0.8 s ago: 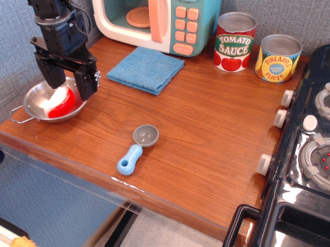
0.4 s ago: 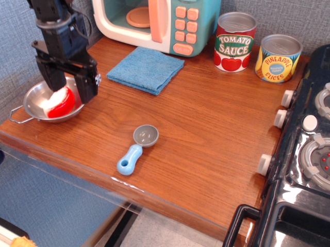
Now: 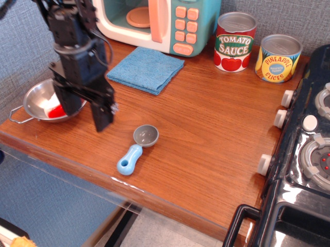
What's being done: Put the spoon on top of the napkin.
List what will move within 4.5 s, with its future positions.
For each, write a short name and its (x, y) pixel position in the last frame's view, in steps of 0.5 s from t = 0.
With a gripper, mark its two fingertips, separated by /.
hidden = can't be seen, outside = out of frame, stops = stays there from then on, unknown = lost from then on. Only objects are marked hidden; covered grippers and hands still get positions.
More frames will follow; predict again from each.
blue-handled gray spoon: (138, 149) (137, 148) (134, 147) (131, 138) (127, 100) (123, 62) (129, 62) (137, 71) (142, 76) (142, 76)
black robot gripper: (72, 113)/(103, 128) (93, 148)/(124, 168) (101, 153)/(126, 167) (108, 149)/(128, 159) (108, 111)/(126, 119) (107, 73)/(123, 79) (110, 70)/(130, 77) (113, 74)/(139, 84) (111, 82)/(140, 95) (100, 94)/(132, 110)

